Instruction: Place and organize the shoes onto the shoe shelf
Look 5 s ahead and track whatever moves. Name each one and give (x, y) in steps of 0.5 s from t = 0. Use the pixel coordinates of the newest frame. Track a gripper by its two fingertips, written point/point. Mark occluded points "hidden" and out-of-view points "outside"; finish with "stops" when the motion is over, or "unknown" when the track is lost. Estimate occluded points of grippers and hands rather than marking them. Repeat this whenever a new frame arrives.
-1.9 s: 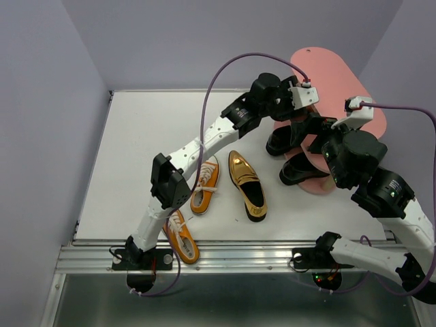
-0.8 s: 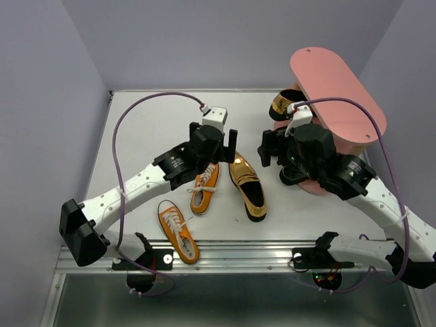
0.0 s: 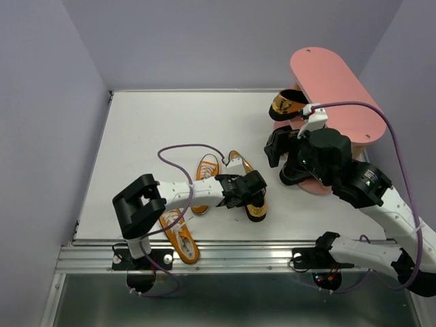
gold loafer: (248, 187) (248, 189) (249, 191) (250, 196) (252, 203) (249, 191) (255, 176) (268, 157) (283, 148) (290, 144) (299, 140)
robot's left gripper: (237, 201)/(255, 197) (237, 198)/(237, 198) (227, 189)/(246, 201) (225, 208)/(241, 214) (227, 211)/(229, 211) (223, 193)/(224, 193) (226, 175)/(228, 176) (249, 148)/(250, 149) (264, 138)/(265, 138) (268, 136)/(269, 136) (274, 132)/(275, 133)
robot's right gripper: (265, 147)/(292, 141) (266, 147)/(293, 141) (265, 149)/(292, 143) (265, 148)/(291, 142) (264, 148)/(291, 142) (268, 146)/(295, 140) (275, 132)/(303, 126) (274, 123)/(304, 117) (273, 122)/(302, 116) (280, 115)/(310, 111) (311, 87)/(345, 90)

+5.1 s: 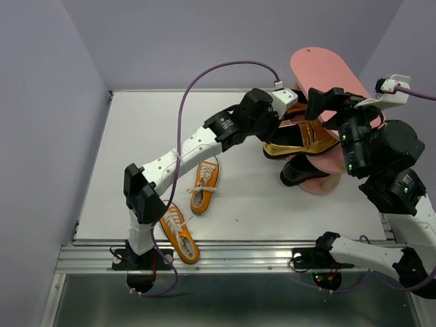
gold loafer: (301, 140) (311, 132) (313, 130) (316, 129) stops
robot's left gripper: (277, 131)/(278, 131) (287, 124)/(288, 125) (289, 121)/(290, 122) (292, 118)/(293, 119) (292, 119)/(294, 120) (293, 105)/(306, 112) (274, 101)/(291, 111) (183, 159)/(202, 155) (162, 184)/(178, 174) (145, 169)/(159, 157) (146, 166)/(161, 155)
robot's right gripper: (311, 87)/(345, 90) (320, 84)/(353, 88) (318, 85)/(351, 89) (315, 87)/(348, 90) (314, 87)/(348, 91) (313, 87)/(347, 91) (304, 91)/(337, 92) (276, 99)/(308, 95) (225, 143)/(248, 134) (206, 188)/(226, 180) (200, 201)/(220, 193)

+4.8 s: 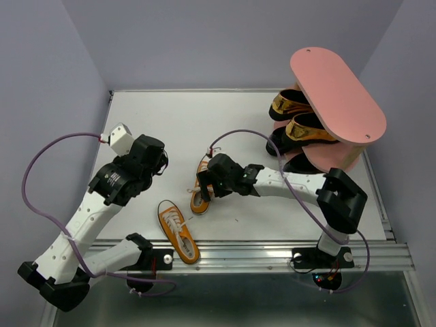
orange sneaker: (204, 184) (203, 184) (204, 184) (206, 185) (222, 138) (237, 88) (302, 56) (329, 65) (345, 76) (346, 86) (341, 95)
robot's right gripper: (203, 196)/(223, 188) (200, 199)/(220, 192) (201, 195)/(222, 189) (216, 192)/(216, 192) (216, 162)/(218, 162) (247, 93)/(248, 93) (310, 68)/(312, 69) (357, 80)/(358, 81) (343, 95)/(344, 96) (348, 101)/(349, 102) (344, 97)/(353, 107)

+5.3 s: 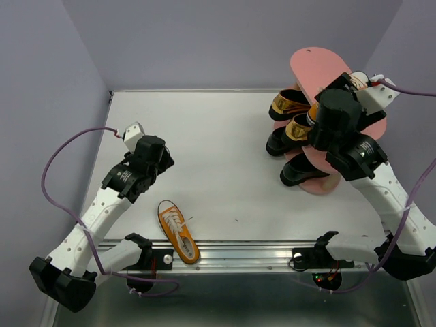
orange sneaker: (178, 232) (178, 232) (178, 232) (178, 232) (178, 232) (181, 227) (197, 196) (198, 181) (198, 178) (197, 178) (194, 177)
robot's left gripper: (152, 165)/(167, 157) (155, 166)/(169, 157) (152, 185)/(166, 176) (171, 211)/(186, 201) (171, 220)/(186, 210) (178, 215)/(178, 215) (204, 177)/(204, 177) (200, 159)/(220, 160) (190, 165)/(209, 163) (195, 190)/(209, 189) (203, 191)/(203, 191)
robot's right gripper: (340, 86)/(362, 108) (295, 60)/(329, 67) (222, 94)/(247, 83) (210, 125)/(232, 114) (213, 134)/(235, 123) (215, 134)/(237, 123) (230, 126)/(254, 117) (249, 113)/(278, 108) (247, 109)/(275, 105) stops

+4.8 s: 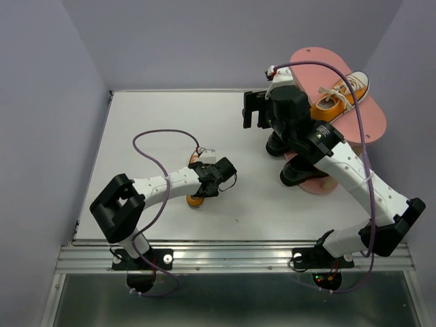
orange sneaker: (196, 178) (191, 176) (192, 155) (217, 127) (231, 117) (221, 122) (212, 128) (209, 152) (208, 157) stops
robot's left gripper: (199, 192)/(208, 192) (199, 186)/(199, 186) (198, 168)/(198, 168) (218, 146)/(218, 146) (233, 126)/(233, 126) (215, 140)/(215, 140) (214, 135)/(214, 135) (201, 155)/(216, 163) (186, 149)/(209, 152) (187, 168)/(208, 169) (195, 171)/(203, 172)
robot's right gripper: (244, 111)/(272, 106) (248, 108)/(276, 103) (249, 102)/(277, 98) (262, 83)/(294, 81) (270, 63)/(304, 62) (262, 70)/(295, 68) (242, 79)/(272, 74) (240, 84)/(270, 79) (243, 84)/(273, 79) stops

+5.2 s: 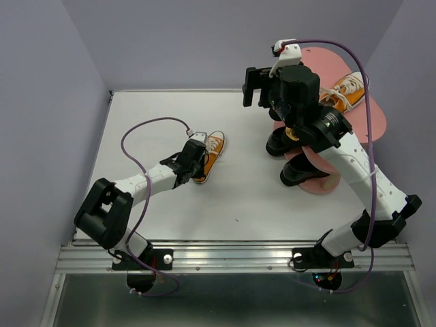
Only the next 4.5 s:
orange sneaker: (209, 157) (214, 119) (235, 83) (267, 71) (290, 64) (308, 64) (317, 64) (319, 67) (321, 78) (322, 79)
robot's left gripper: (200, 170)/(200, 170) (202, 133)/(202, 133) (218, 98)/(218, 98) (245, 87)/(245, 87) (263, 78)/(263, 78) (280, 83)/(280, 83) (287, 82)/(287, 82) (290, 85)/(290, 85) (289, 70)/(300, 78) (281, 61)/(299, 74)
robot's right gripper: (245, 85)/(275, 81) (252, 81)/(283, 78) (280, 67)/(312, 67) (279, 66)/(311, 66) (283, 65)/(315, 66) (283, 66)/(314, 67) (281, 67)/(312, 68) (280, 67)/(311, 68) (282, 68)/(312, 68) (277, 70)/(308, 70)

